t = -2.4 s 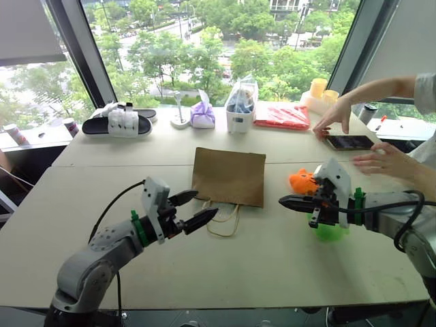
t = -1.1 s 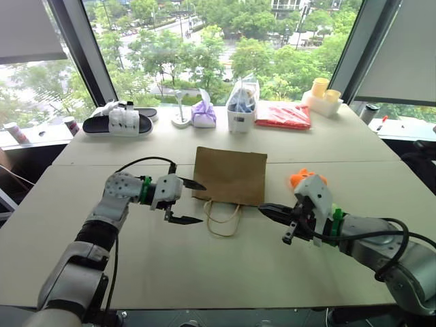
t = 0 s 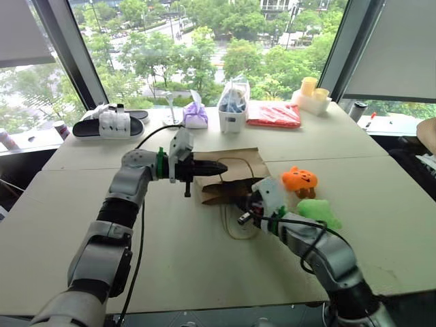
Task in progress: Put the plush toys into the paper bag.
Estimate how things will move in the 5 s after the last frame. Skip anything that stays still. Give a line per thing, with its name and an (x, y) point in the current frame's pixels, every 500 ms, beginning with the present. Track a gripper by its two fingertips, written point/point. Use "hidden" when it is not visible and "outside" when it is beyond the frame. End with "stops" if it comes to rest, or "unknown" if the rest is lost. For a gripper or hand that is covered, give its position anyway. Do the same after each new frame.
brown paper bag: (232, 178) (228, 169) (223, 172) (228, 172) (230, 172) (228, 173) (228, 173) (227, 173) (230, 179) stops
green plush toy: (318, 217) (318, 217) (318, 217) (318, 217) (321, 217) (297, 192) (244, 177) (219, 176) (220, 185) stops
left gripper: (227, 167)/(227, 170) (219, 111)/(219, 113) (213, 112)/(213, 114) (220, 126)/(221, 129) (222, 129)/(223, 131) (223, 129)/(224, 131) (233, 130)/(234, 132) (235, 131)/(236, 133) (229, 130)/(229, 132) stops
right gripper: (202, 203)/(202, 189) (213, 195)/(220, 182) (219, 194)/(230, 181) (282, 199)/(301, 183) (307, 218)/(328, 208) (287, 196)/(298, 188) (236, 182)/(245, 173) (225, 174)/(237, 162) (260, 165)/(283, 149) (282, 184)/(306, 170) (290, 184)/(305, 176)

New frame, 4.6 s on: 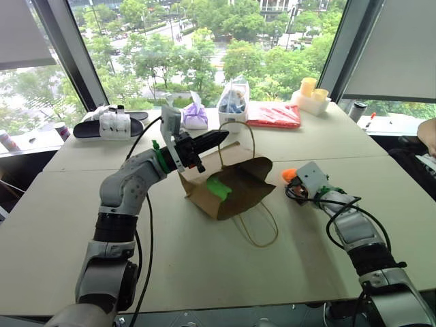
brown paper bag: (228, 181) (228, 181) (228, 181) (227, 181) (227, 181) (227, 181) (227, 181) (238, 169) (236, 193) stops
orange plush toy: (300, 182) (298, 179) (261, 184) (238, 182) (234, 185) (234, 186) (234, 186) (237, 167) hidden hidden hidden
left gripper: (228, 131)/(229, 134) (227, 133)/(228, 135) (229, 131)/(230, 133) (229, 129)/(229, 131) (225, 127)/(226, 129) (221, 127)/(222, 129) (221, 126)/(221, 128) (219, 108)/(219, 110) (227, 139)/(227, 141) (191, 133)/(203, 144) (186, 157)/(193, 168)
right gripper: (286, 189)/(310, 176) (291, 183)/(303, 176) (252, 185)/(262, 177) (229, 183)/(241, 171) (230, 194)/(249, 175) (255, 217)/(277, 201) (267, 217)/(270, 214) (255, 149)/(257, 147) (258, 176)/(259, 174) (264, 164)/(285, 140) (256, 180)/(268, 163)

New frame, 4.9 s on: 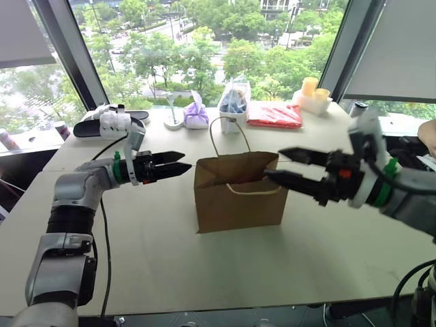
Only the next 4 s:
brown paper bag: (238, 193) (238, 193) (237, 193) (233, 193) (234, 193) (235, 193) (250, 189) stops
left gripper: (185, 155)/(192, 166) (190, 166)/(194, 178) (194, 177)/(195, 196) (195, 187)/(196, 207) (203, 188)/(204, 199) (211, 189)/(211, 191) (222, 185)/(224, 187) (213, 179)/(216, 194) (195, 173)/(197, 194)
right gripper: (264, 172)/(278, 151) (226, 215)/(227, 213) (219, 213)/(220, 211) (216, 203)/(217, 201) (222, 200)/(223, 198) (244, 189)/(245, 187) (309, 185)/(310, 183) (316, 188)/(317, 186) (309, 191)/(310, 189)

